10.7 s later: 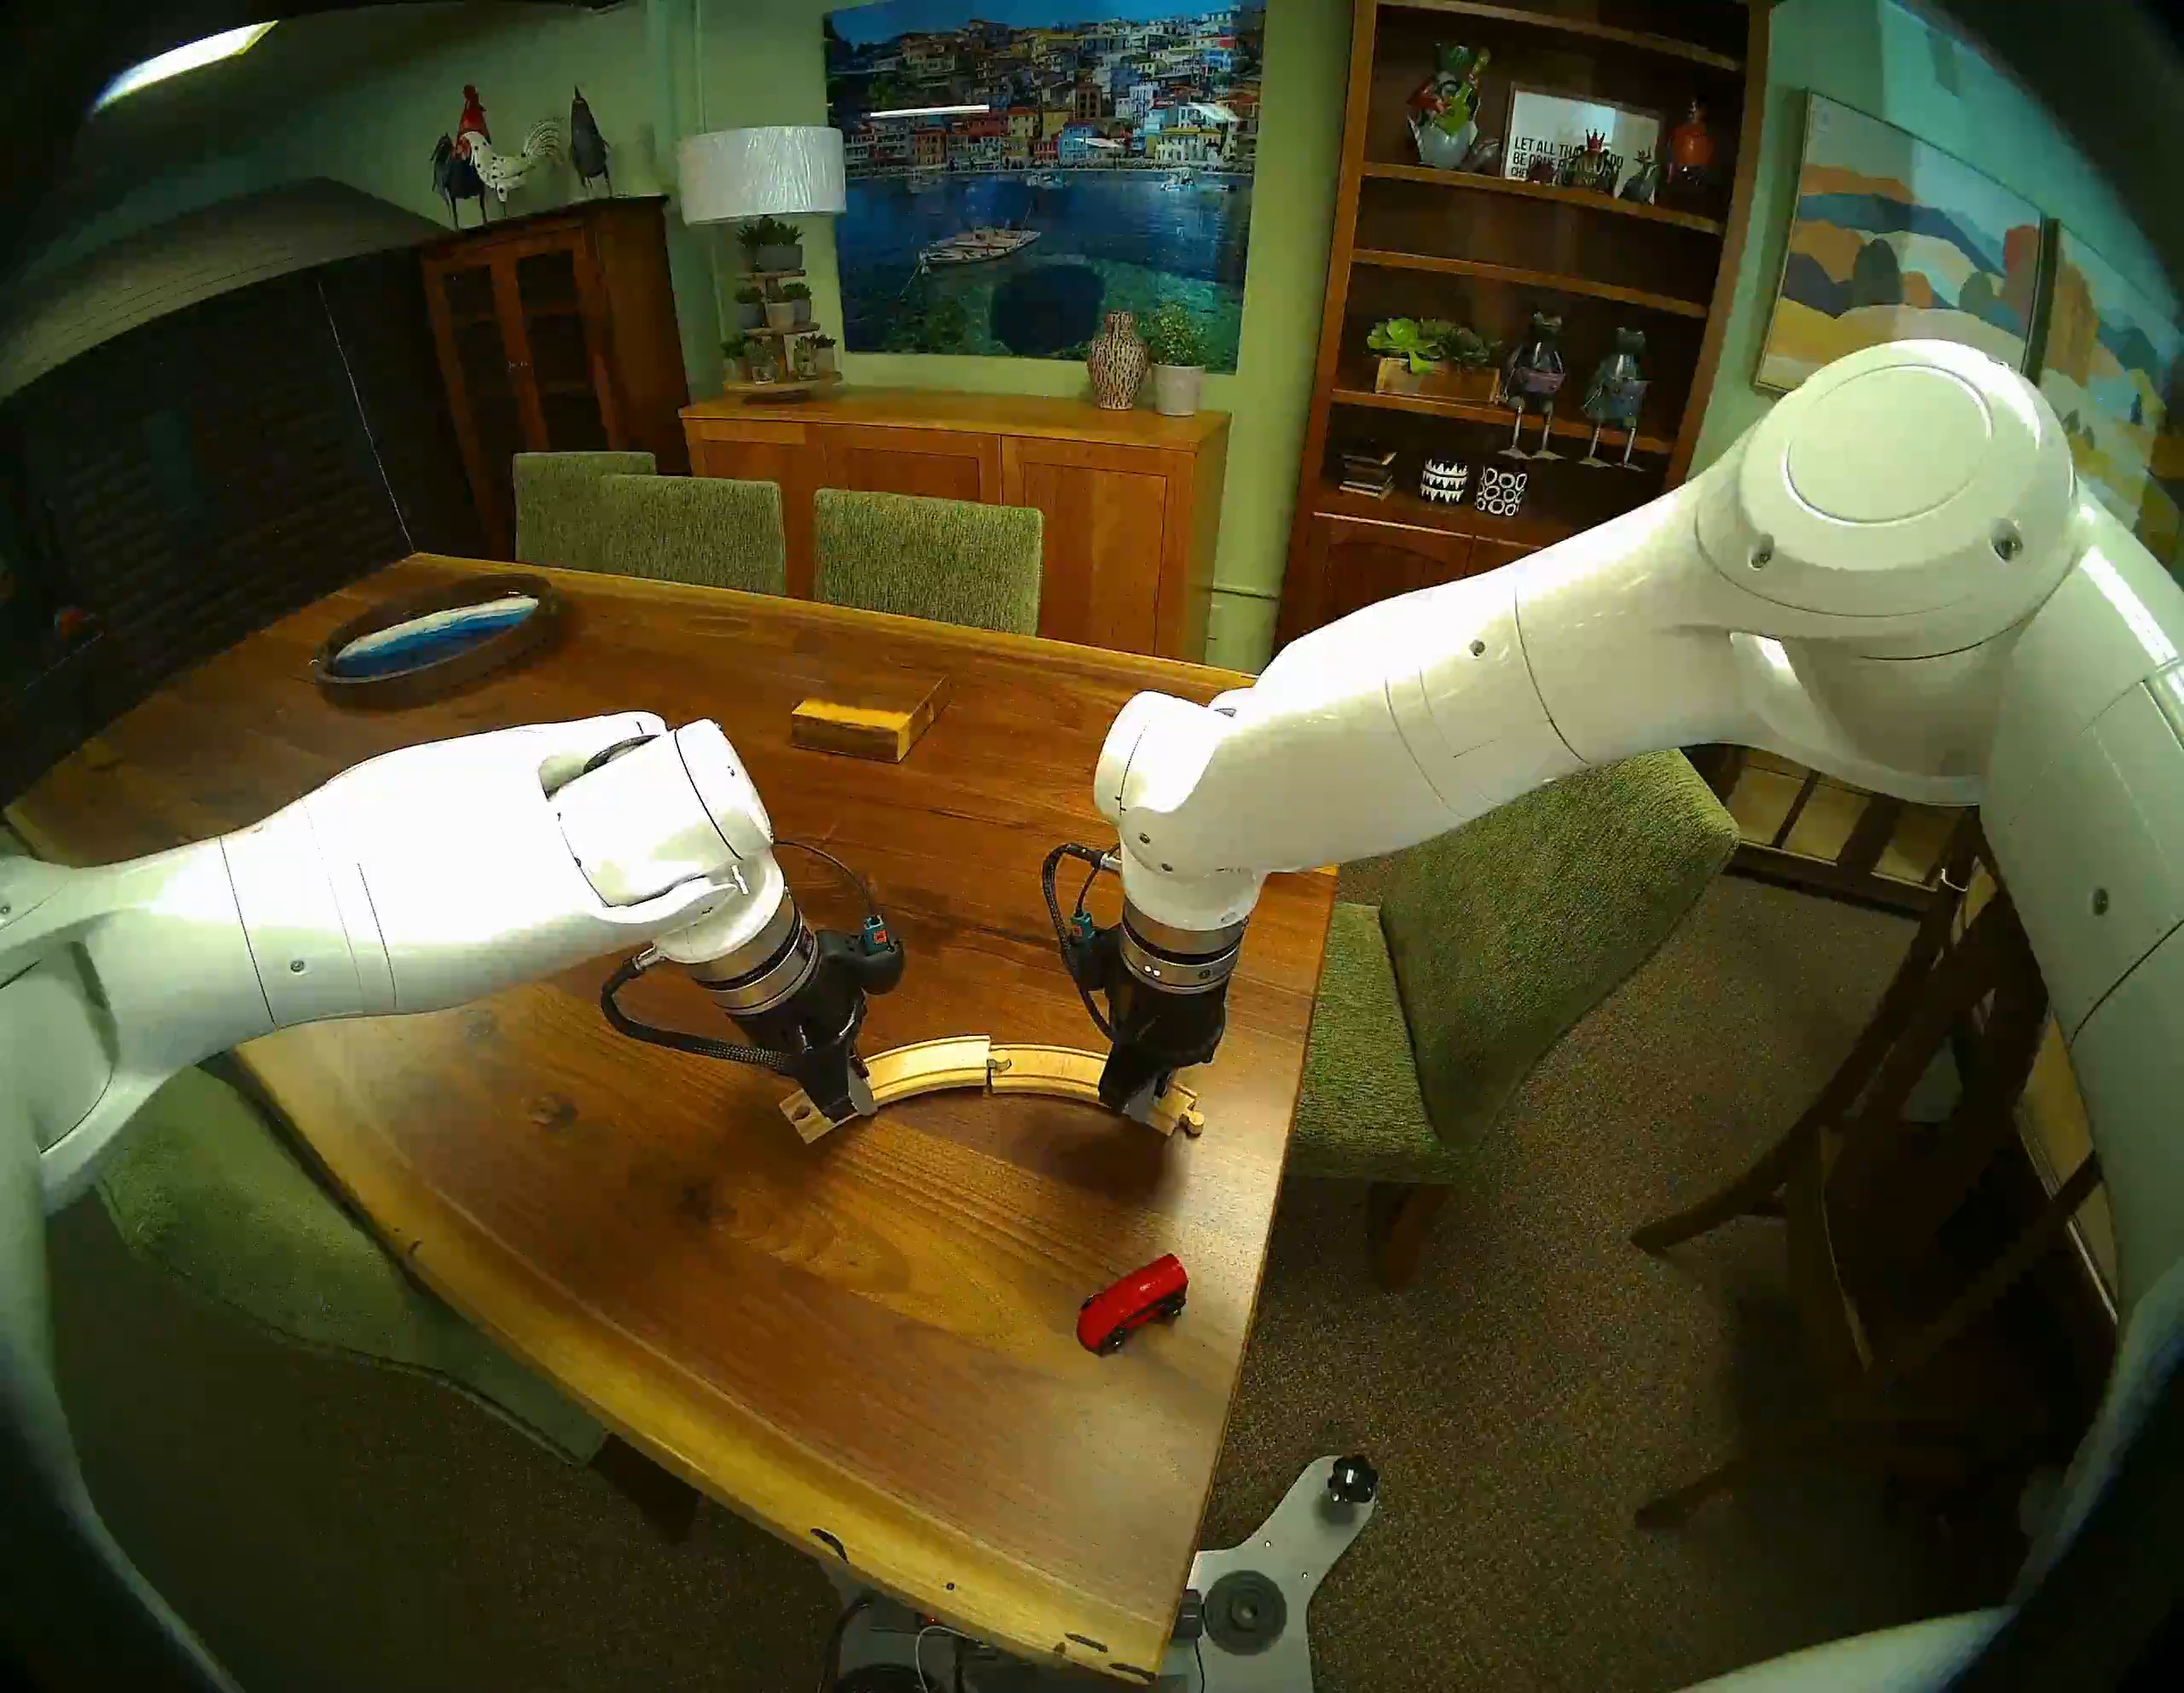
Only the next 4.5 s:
robot's left gripper: [843, 1060]/[850, 1078] [840, 1066]/[846, 1084] [844, 1058]/[851, 1076] [848, 1058]/[856, 1077] [841, 1069]/[848, 1088] [840, 1049]/[867, 1131] [830, 1042]/[858, 1123] [812, 1045]/[839, 1127] stops
robot's right gripper: [1162, 1064]/[1153, 1078] [1161, 1064]/[1152, 1078] [1161, 1064]/[1152, 1077] [1162, 1064]/[1153, 1077] [1161, 1064]/[1152, 1076] [1161, 1064]/[1153, 1076] [1161, 1064]/[1153, 1076] [1161, 1064]/[1153, 1076] [1173, 1053]/[1145, 1093] [1187, 1049]/[1137, 1123]

